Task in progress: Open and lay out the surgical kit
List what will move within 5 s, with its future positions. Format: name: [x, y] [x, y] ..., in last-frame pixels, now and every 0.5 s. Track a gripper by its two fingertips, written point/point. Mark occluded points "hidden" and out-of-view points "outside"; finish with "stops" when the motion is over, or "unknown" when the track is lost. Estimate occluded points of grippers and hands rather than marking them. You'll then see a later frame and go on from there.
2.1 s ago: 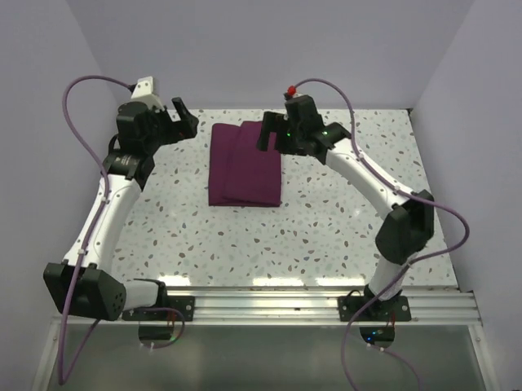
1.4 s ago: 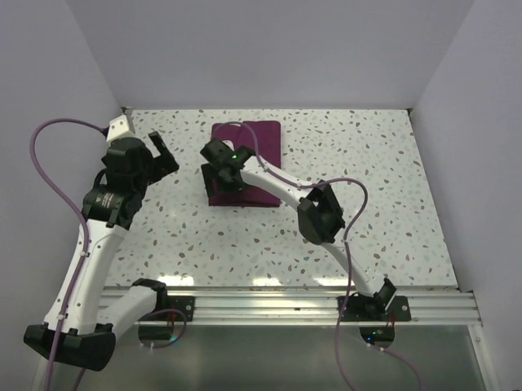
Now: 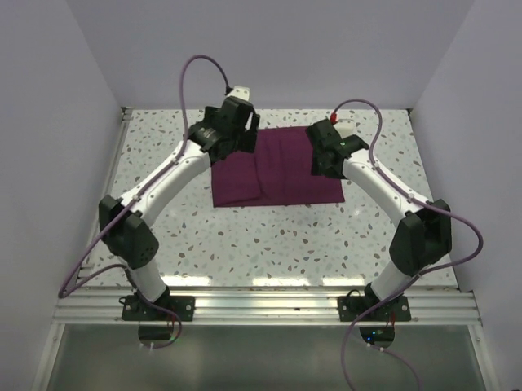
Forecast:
purple cloth wrap: [276, 166] [276, 166] [276, 166] [271, 166] [254, 168] [254, 168] [254, 168] [254, 168] [254, 168] [252, 172] [248, 194]
robot's left gripper: [216, 136]/[245, 141] [240, 178]/[262, 186] [250, 190]/[251, 191] [204, 171]/[204, 171] [151, 198]/[179, 191] [148, 200]/[177, 192] [149, 203]/[178, 195] [147, 204]/[176, 197] [146, 200]/[176, 193] [149, 181]/[178, 173] [147, 155]/[176, 146]
robot's right gripper: [325, 172]/[354, 175] [346, 176]/[377, 180] [347, 174]/[377, 177] [336, 165]/[365, 168] [313, 130]/[339, 135] [334, 136]/[352, 143] [327, 144]/[337, 148] [333, 146]/[333, 146] [336, 139]/[336, 139] [309, 184]/[309, 184] [339, 241]/[347, 241]

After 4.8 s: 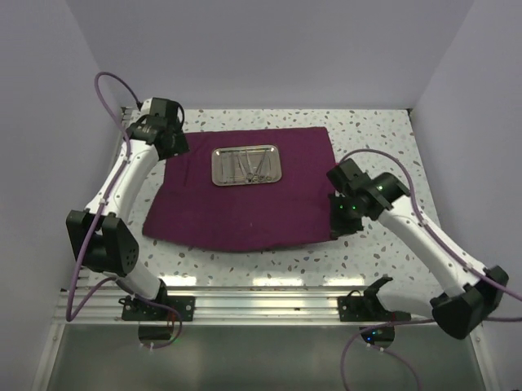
purple cloth wrap: [245, 190] [251, 201] [256, 212] stops
flat steel tweezers: [233, 166] [234, 167] [234, 168] [234, 168] [234, 168] [234, 168] [232, 169] [236, 210] [242, 229] stops
robot's left gripper: [147, 160]/[176, 151] [160, 164]/[187, 156] [221, 155]/[231, 155] [230, 164]/[238, 164] [231, 167]/[239, 167] [234, 172]/[235, 172] [232, 172]/[232, 172] [241, 219]/[241, 219] [243, 217]/[256, 217] [232, 163]/[241, 163] [225, 154]/[231, 154]
robot's right gripper: [332, 235]/[332, 235] [328, 246]/[360, 249] [317, 229]/[349, 230] [320, 223]/[352, 223] [322, 222]/[354, 222] [324, 223]/[356, 222] [323, 220]/[355, 219] [307, 207]/[337, 205] [317, 214]/[347, 212] [330, 220]/[361, 221] [335, 222]/[367, 225]

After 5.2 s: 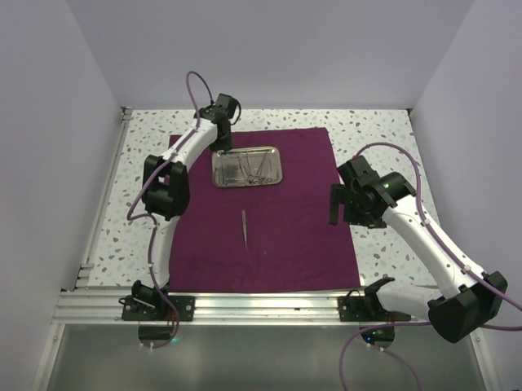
steel scalpel handle: [223, 169] [223, 169] [219, 166] [219, 165] [219, 170] [207, 214] [207, 249] stops
robot's left gripper: [218, 151]/[224, 151] [218, 156]/[224, 155] [218, 153]/[221, 152] [218, 151]/[218, 151] [213, 143]/[213, 143] [212, 204]/[212, 204] [197, 231]/[223, 227] [196, 219]/[222, 214] [186, 231]/[213, 225] [181, 233]/[209, 229] [179, 229]/[207, 226]
robot's right gripper: [336, 223]/[368, 225] [336, 225]/[368, 228] [337, 227]/[370, 231] [336, 226]/[368, 230] [329, 223]/[360, 225] [313, 208]/[342, 208] [284, 173]/[310, 175] [238, 147]/[258, 149] [241, 155]/[253, 156] [246, 160]/[246, 160] [248, 152]/[248, 152]

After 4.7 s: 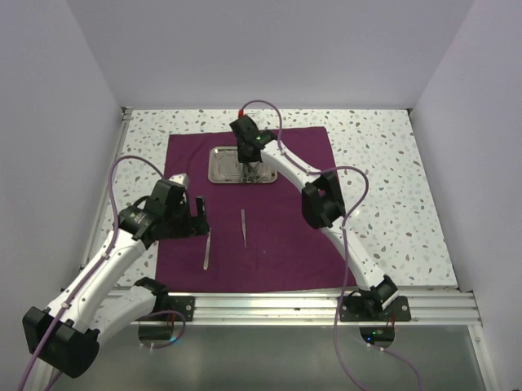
thin steel forceps: [246, 164] [254, 148] [258, 193] hidden hidden [228, 239] stops
robot's left gripper: [180, 232]/[208, 229] [181, 226]/[208, 222] [189, 211]/[215, 208] [200, 187]/[226, 184] [210, 165]/[235, 163] [223, 157]/[241, 156] [221, 153]/[236, 151] [223, 152]/[229, 151] [226, 151]/[227, 151] [228, 143]/[229, 143] [231, 142]/[233, 142]
robot's right gripper: [246, 160]/[246, 160] [248, 126]/[249, 126] [261, 193]/[261, 193] [245, 212]/[245, 212] [242, 222]/[265, 223] [277, 206]/[304, 204] [303, 208]/[334, 206] [301, 206]/[331, 204] [302, 206]/[332, 204] [302, 210]/[332, 208] [307, 214]/[337, 212]

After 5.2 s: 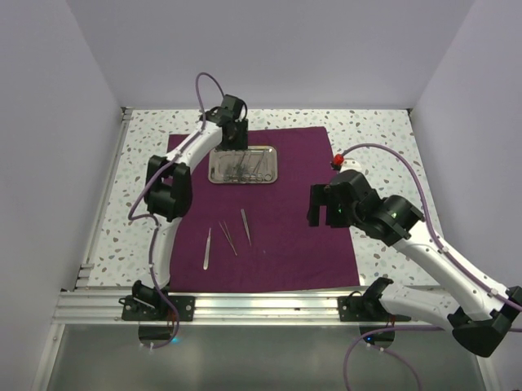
thin steel forceps: [228, 239] [228, 239] [228, 239] [228, 239] [228, 239] [228, 239] [229, 239] [229, 239] [232, 238] [241, 229] [245, 228]
thin steel forceps: [240, 164] [240, 164] [240, 165] [232, 169] [247, 233] [253, 237] stops
robot's left gripper: [228, 149]/[244, 149] [235, 156]/[247, 156] [242, 153]/[242, 153] [234, 156]/[234, 156] [249, 224]/[249, 224] [240, 220]/[256, 219] [228, 233]/[237, 232] [223, 243]/[231, 242] [231, 241]/[231, 241] [242, 231]/[242, 231] [243, 219]/[251, 220]
robot's right gripper: [309, 215]/[339, 214] [312, 216]/[342, 215] [311, 217]/[341, 215] [308, 217]/[337, 215] [308, 225]/[337, 221] [311, 228]/[340, 225] [311, 230]/[339, 226] [311, 230]/[339, 226] [311, 230]/[340, 227] [312, 229]/[341, 226] [315, 227]/[344, 225]

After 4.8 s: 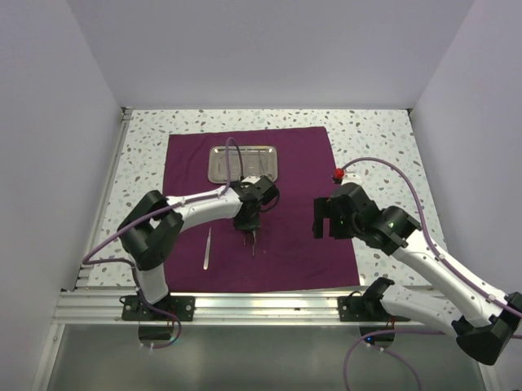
steel scalpel handle: [219, 165] hidden [219, 165] [219, 165] [219, 165] [219, 165] [224, 157] [222, 166] [225, 214] [203, 240] [201, 242]
robot's left gripper: [243, 228]/[249, 228] [227, 179]/[236, 178] [218, 153]/[225, 152] [217, 153]/[224, 152] [218, 151]/[222, 151] [219, 152]/[219, 152] [227, 141]/[227, 141] [216, 155]/[216, 155] [223, 200]/[223, 200] [198, 230]/[198, 230] [187, 226]/[209, 224]
robot's right gripper: [314, 228]/[343, 226] [315, 227]/[344, 225] [324, 224]/[355, 224] [323, 222]/[354, 222] [322, 220]/[353, 220] [324, 221]/[355, 221] [323, 219]/[354, 219] [319, 222]/[350, 219] [318, 224]/[347, 220] [315, 228]/[344, 224] [306, 227]/[334, 223]

